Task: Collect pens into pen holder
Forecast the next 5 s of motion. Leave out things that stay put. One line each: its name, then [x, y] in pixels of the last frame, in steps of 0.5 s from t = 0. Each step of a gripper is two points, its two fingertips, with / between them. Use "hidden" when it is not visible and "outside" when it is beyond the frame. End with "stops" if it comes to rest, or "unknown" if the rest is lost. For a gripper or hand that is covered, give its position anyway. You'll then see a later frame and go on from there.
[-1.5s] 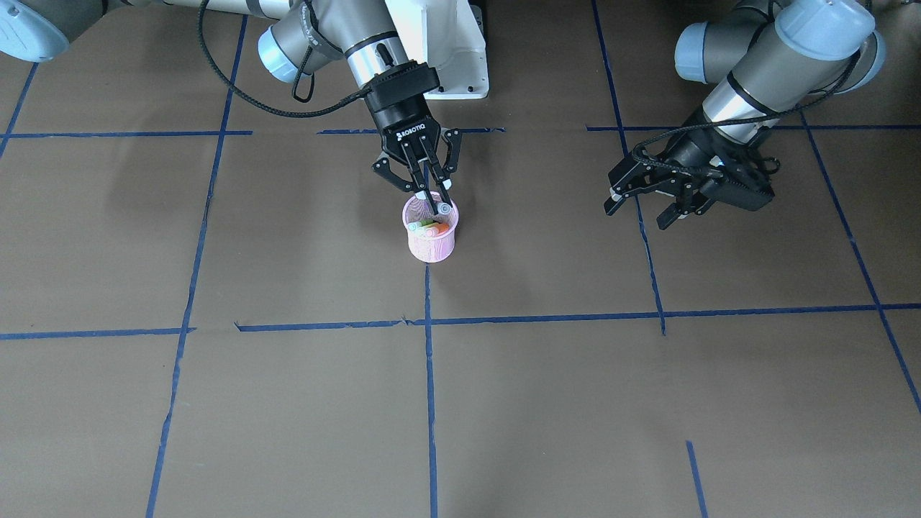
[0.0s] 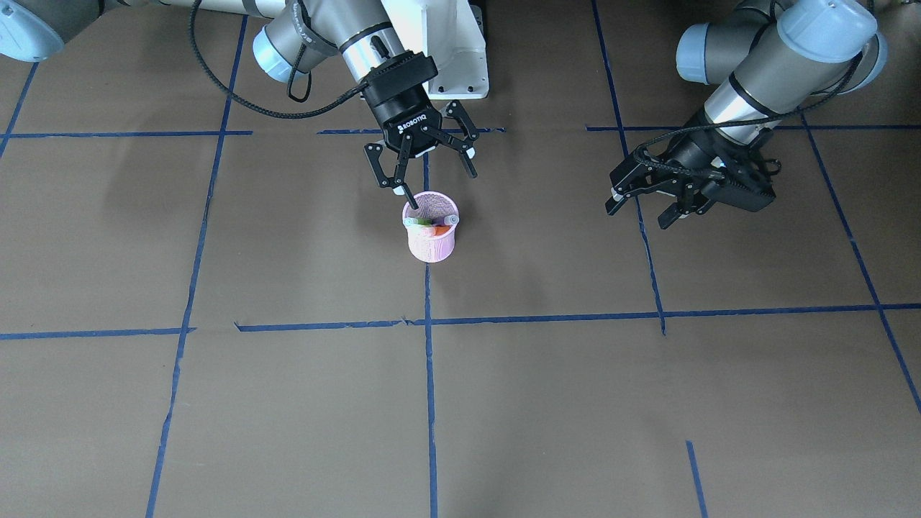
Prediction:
robot's left gripper: [659, 225]/[611, 211] [722, 225]/[674, 210] [835, 234]/[779, 219] outside/[917, 199] outside outside outside outside outside outside outside
robot's right gripper: [473, 181]/[419, 210] [421, 182]/[360, 213] [256, 216]/[182, 235] [55, 230]/outside outside outside outside outside outside stops

